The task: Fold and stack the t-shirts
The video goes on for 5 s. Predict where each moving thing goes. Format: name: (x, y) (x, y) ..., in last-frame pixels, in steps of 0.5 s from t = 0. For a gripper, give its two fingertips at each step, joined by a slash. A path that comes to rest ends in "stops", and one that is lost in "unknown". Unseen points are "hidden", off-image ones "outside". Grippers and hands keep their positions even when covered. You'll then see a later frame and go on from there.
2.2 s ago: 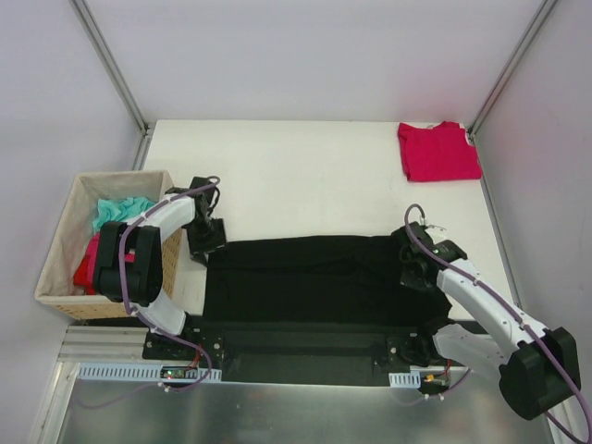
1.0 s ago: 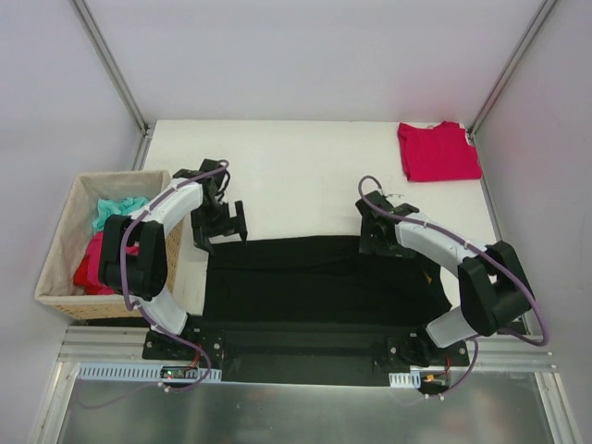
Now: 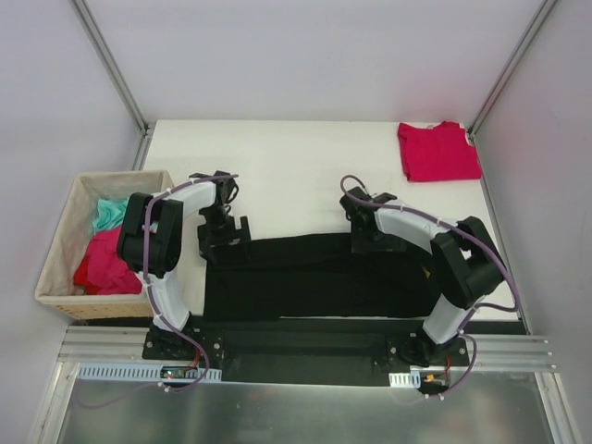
black t-shirt: (324, 277) (321, 258) (318, 238) (316, 229) stops
robot's left gripper: (217, 265)/(248, 258) (221, 234)/(250, 226) (217, 217)/(245, 208) (217, 211)/(245, 202) (218, 197)/(249, 190) (215, 204)/(246, 196) stops
robot's right gripper: (367, 253)/(398, 252) (364, 233)/(394, 233) (361, 208)/(390, 209) (361, 205)/(390, 204) (364, 182)/(393, 180) (362, 200)/(375, 199) (366, 190)/(376, 189) (363, 194)/(373, 193) (365, 197)/(372, 197) (369, 199)/(369, 199) (365, 201)/(366, 201)

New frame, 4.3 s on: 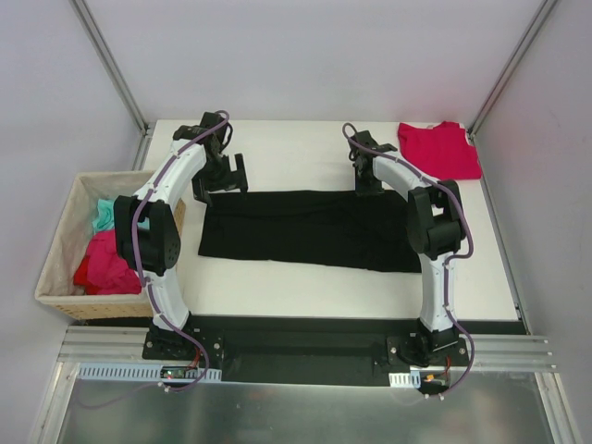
robot's left gripper: (212, 203)/(244, 197) (212, 204)/(244, 198) (213, 211)/(244, 205) (213, 212)/(244, 205) (213, 212)/(244, 206) (213, 213)/(244, 207) (212, 220)/(243, 214) (209, 237)/(241, 232) (209, 242)/(240, 237) (212, 230)/(245, 225) (220, 234)/(252, 230)
robot's right gripper: (367, 198)/(370, 198) (370, 203)/(370, 203) (350, 210)/(351, 210) (332, 239)/(332, 239) (321, 242)/(350, 231) (364, 216)/(397, 214) (362, 235)/(393, 233) (361, 235)/(391, 235) (363, 234)/(393, 234) (374, 238)/(408, 239) (391, 263)/(424, 268)

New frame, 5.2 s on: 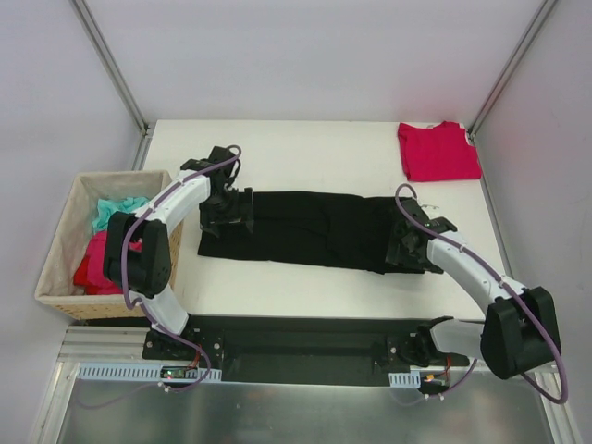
robot's left gripper: (219, 234)/(251, 230) (215, 240)/(246, 236) (214, 243)/(245, 240) (205, 251)/(237, 246) (204, 252)/(235, 247) (199, 210)/(231, 203) (207, 211)/(237, 205) (207, 204)/(237, 198) (212, 201)/(242, 193) (244, 201)/(274, 197) (272, 207)/(300, 209)
robot's right gripper: (398, 262)/(431, 269) (407, 264)/(440, 274) (409, 267)/(441, 277) (412, 268)/(444, 278) (419, 267)/(450, 276) (420, 219)/(452, 232) (400, 202)/(429, 209) (399, 194)/(428, 201) (395, 197)/(425, 204) (386, 196)/(416, 201) (384, 197)/(414, 201)

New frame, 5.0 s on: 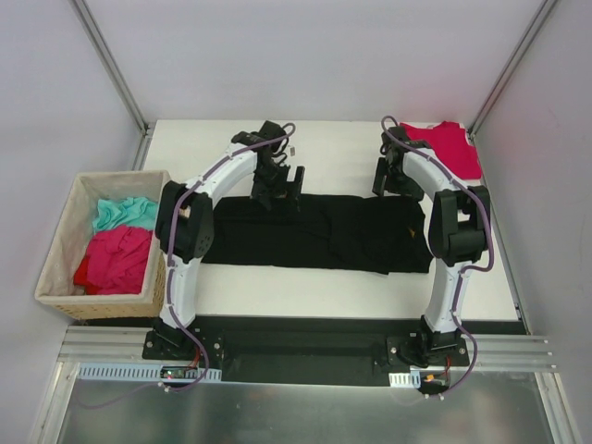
robot's left gripper: (272, 208)/(300, 209) (275, 197)/(302, 201) (277, 203)/(296, 209) (290, 213)/(308, 222) (287, 217)/(301, 224) (290, 219)/(294, 220) (288, 220)/(289, 220) (281, 220)/(291, 224) (269, 215)/(296, 227) (244, 185)/(276, 192) (233, 189)/(266, 194)
robot's right gripper: (384, 197)/(414, 201) (382, 197)/(411, 202) (379, 198)/(409, 202) (379, 200)/(408, 204) (378, 200)/(408, 204) (378, 200)/(408, 204) (377, 200)/(407, 204) (375, 201)/(406, 204) (379, 200)/(409, 203) (387, 207)/(417, 208) (397, 216)/(427, 218)

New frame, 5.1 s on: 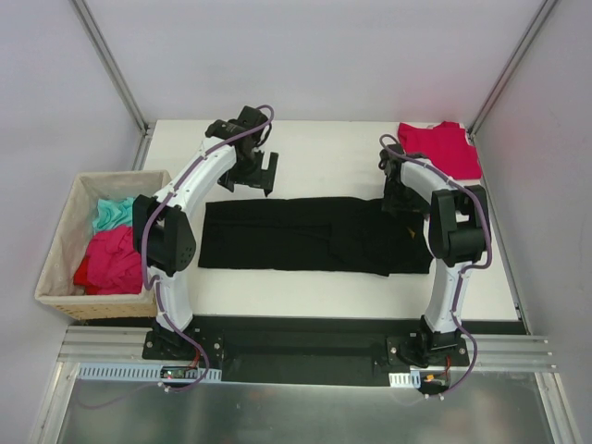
robot's left gripper: (233, 189)/(266, 194) (213, 195)/(245, 195) (228, 211)/(258, 210) (228, 215)/(258, 215) (229, 216)/(258, 216) (226, 220)/(256, 219) (220, 245)/(251, 241) (240, 261)/(272, 258) (241, 243)/(273, 241) (202, 198)/(235, 190) (178, 203)/(211, 193)
robot's right gripper: (398, 217)/(428, 219) (402, 213)/(432, 216) (373, 211)/(404, 212) (378, 233)/(410, 236) (386, 251)/(417, 255) (389, 240)/(419, 241) (387, 212)/(415, 212) (367, 193)/(395, 192) (363, 181)/(397, 180) (304, 232)/(334, 218) (268, 288)/(291, 264)

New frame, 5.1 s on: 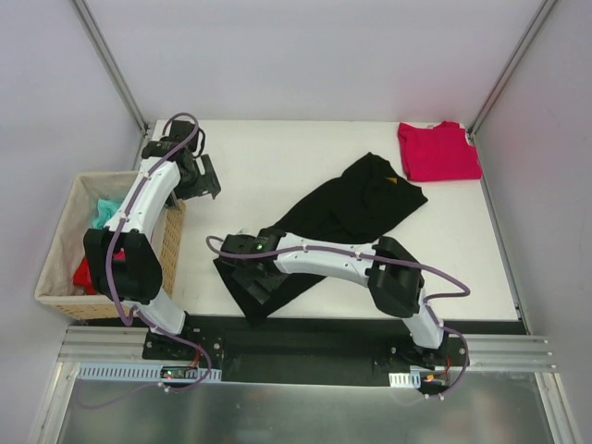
black t-shirt: (317, 238) (320, 238) (324, 238) (327, 238) stops
robot's left gripper: (178, 207)/(211, 196) (179, 206)/(212, 196) (181, 208)/(214, 198) (183, 208)/(215, 198) (184, 213)/(217, 202) (187, 212)/(219, 202) (191, 214)/(222, 203) stops
robot's right gripper: (269, 293)/(292, 269) (262, 291)/(281, 265) (271, 294)/(287, 267) (297, 302)/(318, 277) (300, 211)/(330, 195) (383, 177)/(411, 170) (389, 185)/(416, 178) (371, 176)/(398, 169) (363, 177)/(390, 169) (365, 165)/(394, 157) (359, 184)/(385, 174)

